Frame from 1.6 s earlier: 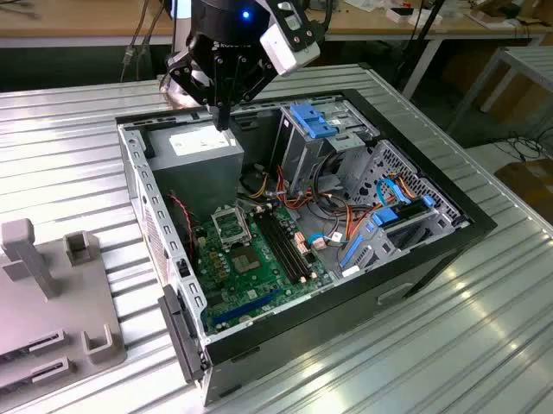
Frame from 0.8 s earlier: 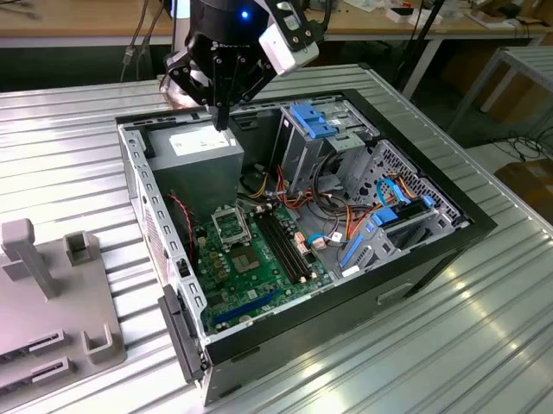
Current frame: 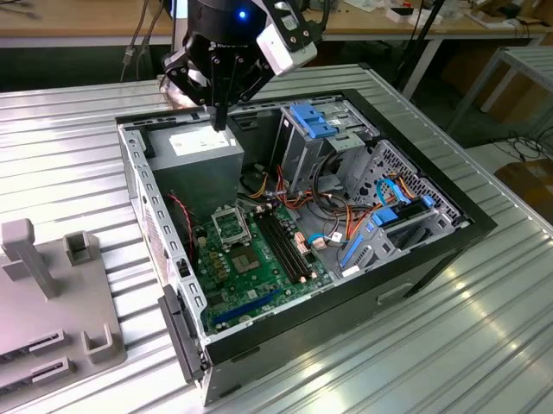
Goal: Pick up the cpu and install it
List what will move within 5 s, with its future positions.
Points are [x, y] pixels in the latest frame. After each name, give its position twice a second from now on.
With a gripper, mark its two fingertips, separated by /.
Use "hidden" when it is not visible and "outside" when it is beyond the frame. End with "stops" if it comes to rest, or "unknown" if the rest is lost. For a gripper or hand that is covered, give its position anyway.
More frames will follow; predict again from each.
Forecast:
gripper: [218, 126]/[218, 126] [217, 127]/[216, 127] [214, 127]/[214, 127] [211, 128]/[210, 128] [208, 128]/[208, 128] [206, 128]/[205, 128] [203, 129]/[203, 129] [202, 129]/[201, 129] [199, 129]/[199, 129] [197, 130]/[197, 130] [194, 130]/[194, 130]

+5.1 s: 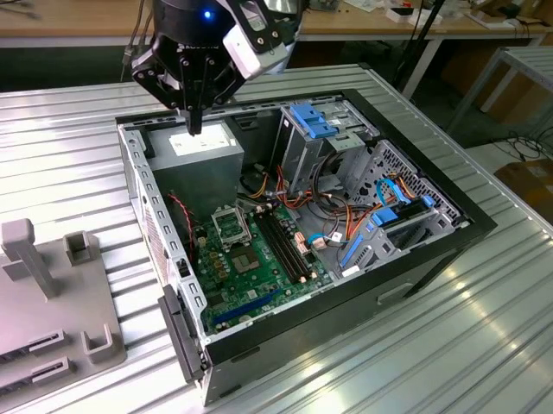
gripper: [194, 130]/[193, 130] [192, 131]/[191, 131] [189, 131]/[189, 131] [187, 131]/[186, 131] [185, 132]/[184, 132] [182, 132]/[181, 132] [179, 133]/[178, 133] [176, 133]/[175, 133] [172, 134]/[171, 134] [169, 134]/[168, 134] [165, 135]/[165, 135]

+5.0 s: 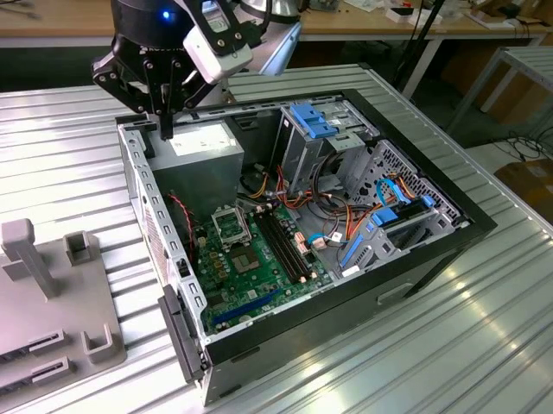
gripper: [165, 135]/[165, 135] [163, 135]/[162, 135] [160, 136]/[160, 136] [157, 136]/[157, 136] [155, 137]/[154, 137] [152, 137]/[152, 137] [150, 137]/[149, 138] [147, 138]/[147, 138] [144, 138]/[144, 138] [142, 139]/[141, 139] [139, 139]/[138, 139]

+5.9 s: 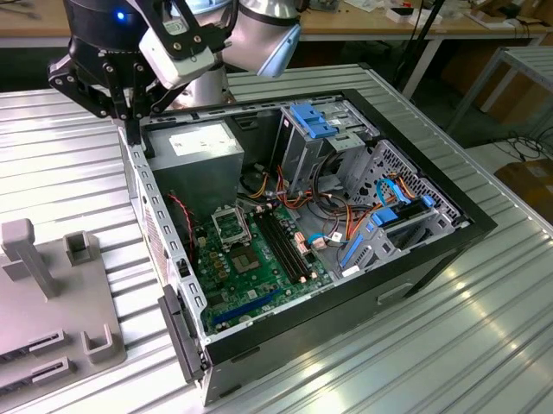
gripper: [134, 140]/[133, 140] [131, 141]/[130, 141] [127, 141]/[126, 141] [124, 142]/[123, 142] [121, 142]/[120, 142] [118, 143]/[117, 143] [114, 144]/[113, 144] [111, 144]/[110, 144] [110, 144]/[109, 144] [110, 144]/[109, 144] [105, 145]/[105, 145]

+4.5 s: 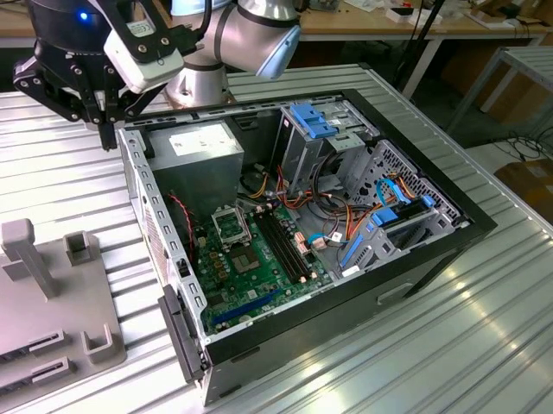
gripper: [110, 144]/[109, 144] [105, 145]/[105, 145] [96, 146]/[96, 146] [86, 150]/[85, 150] [79, 152]/[79, 152] [77, 153]/[76, 153] [76, 153]/[76, 153] [75, 153]/[74, 153] [71, 154]/[71, 154] [65, 155]/[64, 155] [57, 156]/[56, 156]

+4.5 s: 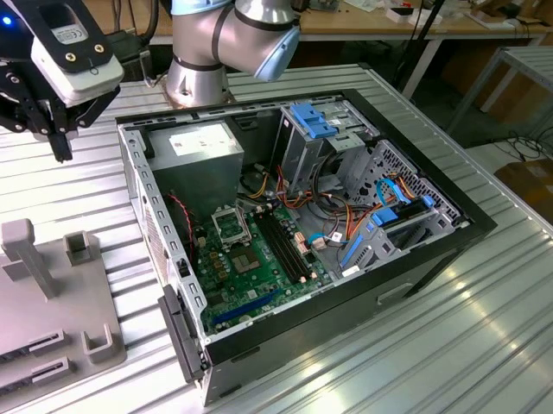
gripper: [65, 155]/[64, 155] [57, 156]/[56, 156] [49, 158]/[49, 158] [42, 159]/[41, 159] [33, 160]/[32, 160] [24, 162]/[24, 162] [18, 163]/[18, 163] [11, 164]/[10, 164] [4, 165]/[3, 165] outside outside

